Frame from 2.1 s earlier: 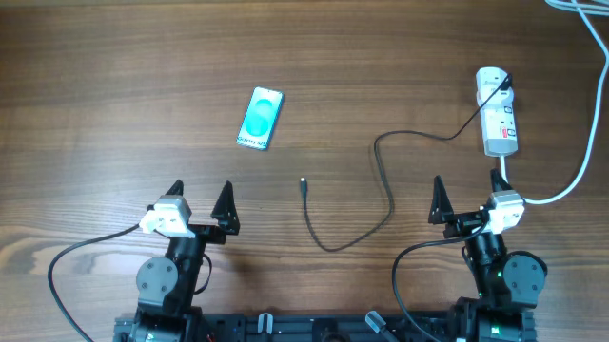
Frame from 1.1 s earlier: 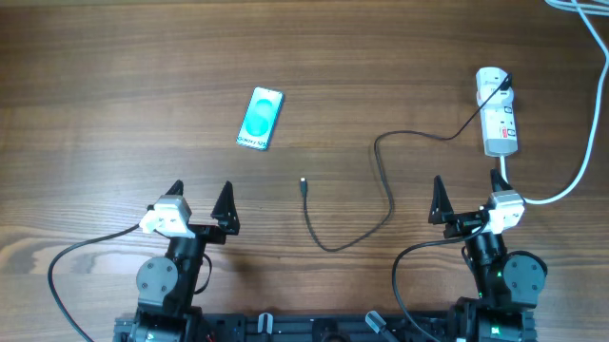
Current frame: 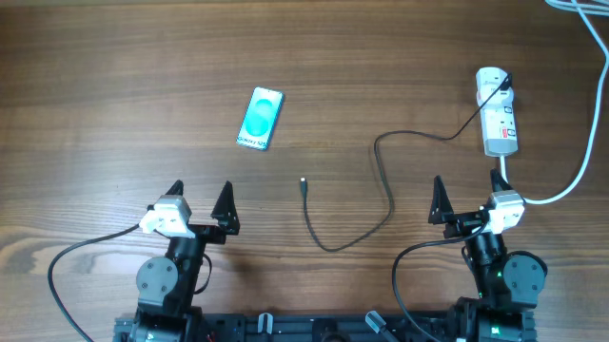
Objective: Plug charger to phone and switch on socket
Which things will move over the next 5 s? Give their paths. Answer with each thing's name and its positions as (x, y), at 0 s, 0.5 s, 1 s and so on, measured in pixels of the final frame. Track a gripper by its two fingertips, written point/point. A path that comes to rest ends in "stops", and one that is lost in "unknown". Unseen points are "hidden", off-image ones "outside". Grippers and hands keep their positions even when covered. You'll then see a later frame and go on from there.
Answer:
blue-screen Galaxy phone: (260, 118) (260, 118) (260, 118) (260, 118) (260, 118) (260, 118) (262, 129) (268, 142) stops
robot's left gripper: (182, 182)/(228, 183) (182, 182)/(228, 183) (185, 197)/(230, 196) (173, 110)/(229, 97) (221, 81)/(249, 75) (246, 110)/(287, 107) (251, 125)/(282, 126) (255, 146)/(296, 146) (253, 143)/(294, 141) stops

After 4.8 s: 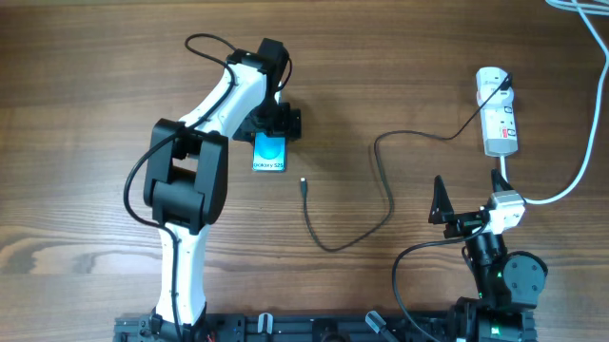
blue-screen Galaxy phone: (269, 141) (269, 141) (268, 141) (269, 141) (273, 139) (273, 139) (272, 141) (270, 144) (281, 152) (289, 151) (290, 142)
robot's left gripper: (254, 140)/(294, 139) (250, 141)/(291, 140) (249, 141)/(290, 141) (255, 142)/(289, 142) (257, 139)/(292, 138) (259, 136)/(294, 134) (259, 137)/(294, 135) (257, 143)/(286, 141) (269, 152)/(298, 147) (282, 151)/(308, 148) (287, 143)/(314, 141)
robot's right gripper: (439, 177)/(491, 171) (439, 177)/(491, 171) (439, 177)/(491, 171) (439, 177)/(491, 171) (439, 177)/(491, 171) (438, 177)/(488, 171) (441, 158)/(487, 154) (393, 162)/(422, 168) (298, 180)/(321, 176) (290, 161)/(310, 162) (295, 154)/(304, 156)

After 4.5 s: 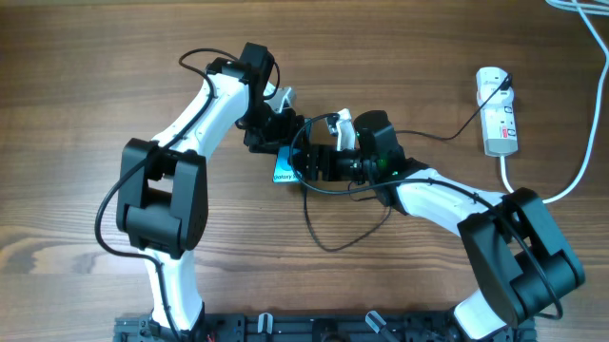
blue-screen Galaxy phone: (289, 151) (290, 142) (291, 134) (294, 106) (300, 97) (307, 89) (310, 93) (297, 107) (274, 135) (257, 141) (246, 139)
robot's left gripper: (282, 151)/(308, 148) (287, 143)/(314, 141) (283, 142)/(320, 139) (297, 95)/(313, 93) (306, 88)/(315, 92) (316, 92)/(322, 95) (317, 93)/(318, 93) (308, 107)/(308, 108) (281, 132)/(281, 132) (258, 142)/(259, 142) (246, 141)/(247, 141)
robot's right gripper: (290, 161)/(310, 162) (295, 154)/(304, 156) (295, 154)/(295, 155) (297, 122)/(297, 122) (304, 112)/(304, 112) (308, 108)/(308, 108) (308, 113)/(308, 112) (309, 127)/(305, 119) (306, 160)/(319, 164) (306, 178)/(320, 181) (296, 196)/(308, 194)

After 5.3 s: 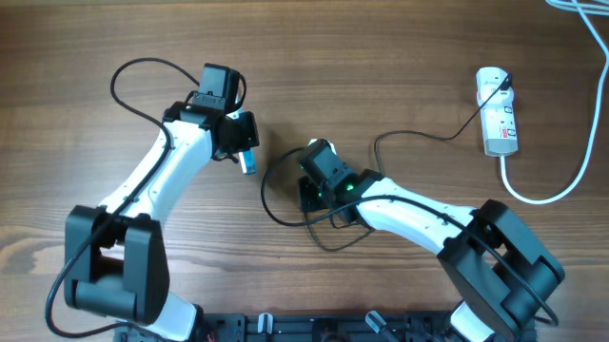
blue-screen Galaxy phone: (244, 142) (244, 142) (244, 142) (245, 142) (245, 142) (245, 142) (245, 142) (245, 142) (245, 142) (243, 127) (246, 96)
black charger cable: (383, 174) (383, 173) (384, 173) (386, 173) (387, 173) (387, 174) (388, 174) (388, 174) (388, 174) (384, 169) (375, 160)
robot's left gripper: (245, 139)/(245, 139) (246, 140)/(246, 140) (246, 140)/(246, 140) (246, 140)/(246, 140) (246, 140)/(246, 140) (246, 140)/(246, 140) (246, 140)/(246, 140) (245, 140)/(246, 140) (246, 140)/(246, 140) (246, 140)/(246, 140) (247, 85)/(247, 85)
robot's right gripper: (302, 191)/(312, 190) (304, 191)/(306, 191) (305, 191)/(317, 190) (313, 192)/(316, 192) (315, 192)/(326, 191) (319, 196)/(326, 196) (318, 198)/(323, 198) (311, 196)/(325, 197) (318, 194)/(319, 194) (311, 186)/(312, 186) (294, 169)/(294, 169)

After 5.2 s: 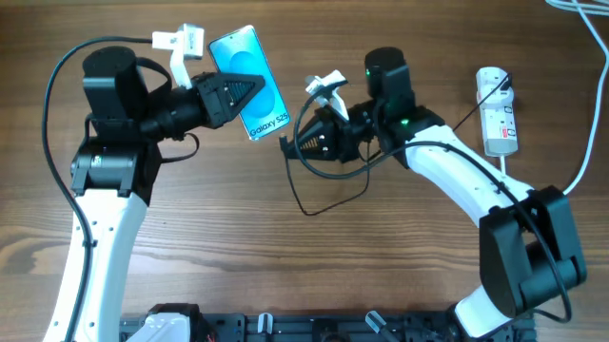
blue-screen Galaxy phone: (248, 83) (223, 88) (229, 93) (241, 98) stops
robot's left gripper: (259, 81)/(260, 81) (226, 84)/(226, 84) (247, 94)/(247, 94) stops
robot's right gripper: (286, 155)/(286, 154) (270, 175)/(270, 175) (269, 172)/(269, 172) (268, 171)/(268, 171) (267, 169)/(267, 169) stops

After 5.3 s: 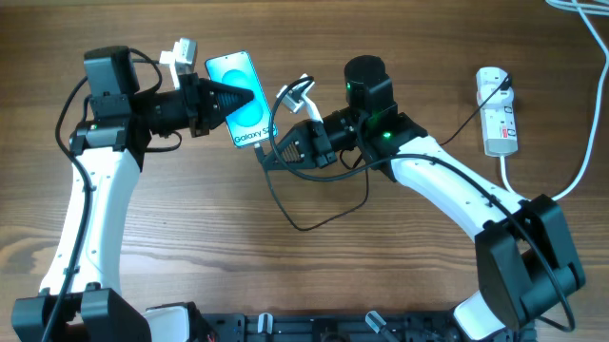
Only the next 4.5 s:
blue-screen Galaxy phone: (241, 100) (240, 99) (239, 98) (237, 96) (239, 96) (245, 99) (249, 100) (250, 99) stops
robot's left gripper: (251, 97)/(251, 96) (250, 96)/(250, 96) (250, 95)/(250, 95) (249, 94)/(249, 94) (250, 94)/(250, 94) (251, 94)/(252, 94) (259, 98)/(259, 97) (258, 97)/(258, 97) (257, 94)/(257, 94) (263, 95)/(263, 95)
robot's right gripper: (265, 165)/(265, 165) (267, 162)/(267, 162) (269, 159)/(269, 159) (268, 157)/(268, 157) (267, 155)/(267, 155) (266, 152)/(266, 152) (273, 159)/(272, 157) (268, 165)/(268, 163) stops

